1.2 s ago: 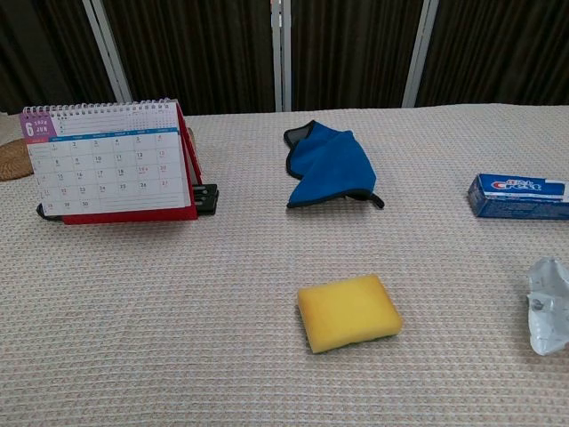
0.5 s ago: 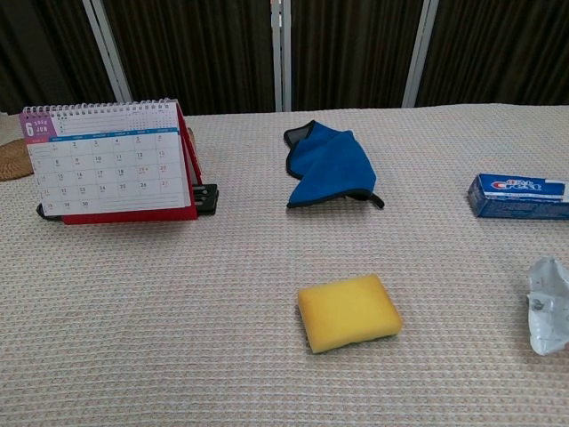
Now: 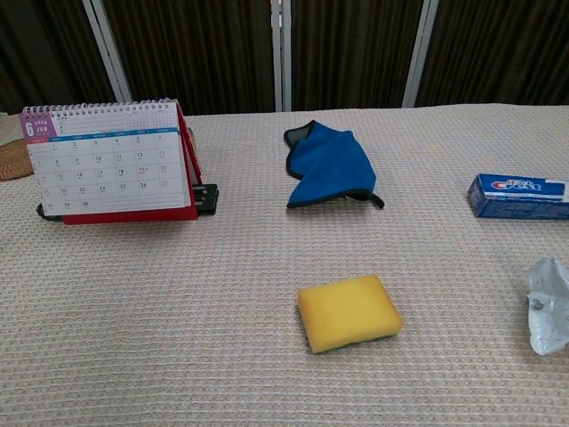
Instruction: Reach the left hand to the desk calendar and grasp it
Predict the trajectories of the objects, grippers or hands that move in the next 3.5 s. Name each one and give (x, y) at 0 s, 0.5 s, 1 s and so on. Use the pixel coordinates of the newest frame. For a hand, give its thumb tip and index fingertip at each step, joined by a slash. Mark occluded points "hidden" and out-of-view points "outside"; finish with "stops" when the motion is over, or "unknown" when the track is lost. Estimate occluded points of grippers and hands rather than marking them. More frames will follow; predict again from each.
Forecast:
red spiral desk calendar: (112, 162) (112, 162) (113, 162) (113, 154) (111, 124) (108, 128) (113, 162) (113, 163)
left robot hand: outside (4, 245)/(28, 198) (31, 242)/(73, 195) (65, 208)/(102, 166) (66, 141)/(91, 84) (42, 166)/(71, 67) (34, 187)/(65, 100) (36, 168)/(59, 77)

